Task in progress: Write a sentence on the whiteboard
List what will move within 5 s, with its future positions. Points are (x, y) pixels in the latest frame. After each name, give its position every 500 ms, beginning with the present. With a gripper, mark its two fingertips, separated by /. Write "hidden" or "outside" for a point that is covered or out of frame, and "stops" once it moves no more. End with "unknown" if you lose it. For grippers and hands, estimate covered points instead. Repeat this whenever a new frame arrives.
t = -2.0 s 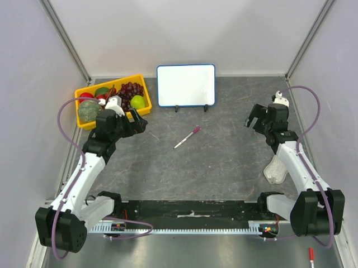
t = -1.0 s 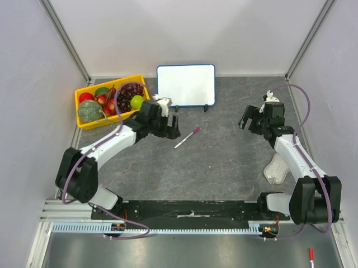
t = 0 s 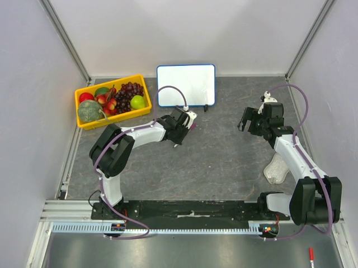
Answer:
white marker with magenta cap: (185, 136) (185, 128) (190, 113) (193, 114) (195, 115) (195, 117) (194, 119) (195, 119) (213, 110) (226, 109) (227, 109)
robot's left gripper: (181, 141)/(181, 141) (181, 134)/(181, 134) (182, 117)/(182, 117) (186, 120)/(186, 120) (188, 124)/(188, 124) (188, 126)/(188, 126) (188, 128)/(188, 128) (181, 121)/(187, 131) (170, 115)/(181, 117) (172, 109)/(184, 109) (174, 111)/(181, 112)
robot's right gripper: (239, 126)/(256, 130) (232, 125)/(249, 126) (205, 116)/(217, 114) (192, 114)/(196, 110) (192, 117)/(193, 114) (192, 121)/(192, 119) (190, 122)/(190, 121) (189, 121)/(189, 121) (212, 110)/(214, 110) (222, 109)/(223, 109) (223, 110)/(225, 110)

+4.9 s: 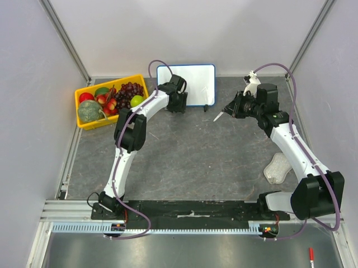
white marker with magenta cap: (227, 109) (228, 110) (228, 113) (229, 119) (229, 121) (229, 122) (229, 121) (228, 120) stops
blue-framed whiteboard: (186, 85) (188, 87) (185, 102) (181, 124) (184, 131) (185, 135) (185, 135) (185, 135) (185, 135) (186, 134) (190, 132)
robot's left gripper: (173, 112)/(183, 112) (176, 111)/(176, 111) (173, 128)/(173, 128) (173, 152)/(173, 152) (177, 163)/(177, 163) (166, 169)/(181, 169) (162, 147)/(179, 147) (140, 133)/(151, 128) (152, 134)/(157, 131) (161, 132)/(161, 132) (165, 130)/(165, 130)
robot's right gripper: (223, 109)/(225, 109) (224, 111)/(225, 111) (225, 113)/(226, 113) (225, 119)/(226, 119) (225, 121)/(227, 121) (225, 122)/(227, 122) (225, 122)/(226, 122) (224, 119)/(226, 119) stops

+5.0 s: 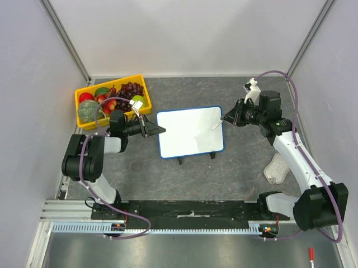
white marker with magenta cap: (226, 118) (226, 118) (226, 118) (225, 116) (206, 120) (204, 118) (212, 122) stops
robot's left gripper: (165, 130)/(165, 130) (166, 132)/(166, 132) (164, 137)/(167, 137) (155, 126)/(162, 128) (151, 122)/(160, 123) (148, 128)/(158, 127) (148, 128)/(158, 126) (145, 131)/(156, 131) stops
robot's right gripper: (222, 118)/(223, 118) (222, 118)/(223, 117) (222, 118)/(223, 117) (222, 116)/(223, 116) (202, 121)/(203, 121) (201, 121)/(202, 120) (208, 122)/(209, 122) (208, 125)/(209, 125) stops

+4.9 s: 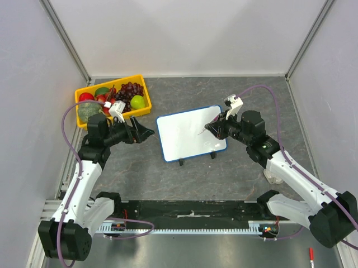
white marker with magenta cap: (210, 124) (210, 124) (211, 126) (211, 126) (211, 127) (211, 127) (211, 127) (207, 125) (200, 126) (192, 126) (186, 119)
robot's left gripper: (142, 131)/(153, 131) (143, 131)/(154, 131) (143, 131)/(153, 131) (142, 135)/(153, 134) (147, 134)/(156, 133) (153, 135)/(160, 134) (155, 135)/(161, 135) (162, 138)/(167, 137) (166, 138)/(168, 139) (169, 141)/(169, 141) (169, 141)/(169, 141)
robot's right gripper: (206, 125)/(207, 125) (207, 125)/(208, 125) (208, 127)/(209, 126) (208, 127)/(209, 127) (208, 128)/(209, 128) (207, 129)/(208, 128) (207, 128)/(208, 128) (205, 125)/(206, 125) (195, 128)/(196, 127) (189, 129)/(190, 128) (183, 120)/(184, 120)

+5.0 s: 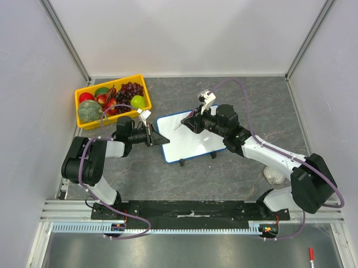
white marker with magenta cap: (186, 118) (180, 119) (180, 118) (180, 116) (180, 113) (180, 112) (180, 113) (183, 116) (183, 118) (183, 113) (183, 110)
robot's right gripper: (182, 121)/(183, 120) (176, 122)/(177, 121) (176, 120)/(178, 120) (177, 119)/(178, 118) (176, 114)/(177, 113) (177, 112)/(178, 111) (177, 113)/(179, 113) (180, 117)/(181, 116) (181, 118)/(182, 117) (180, 114)/(182, 114) (180, 111)/(181, 110)

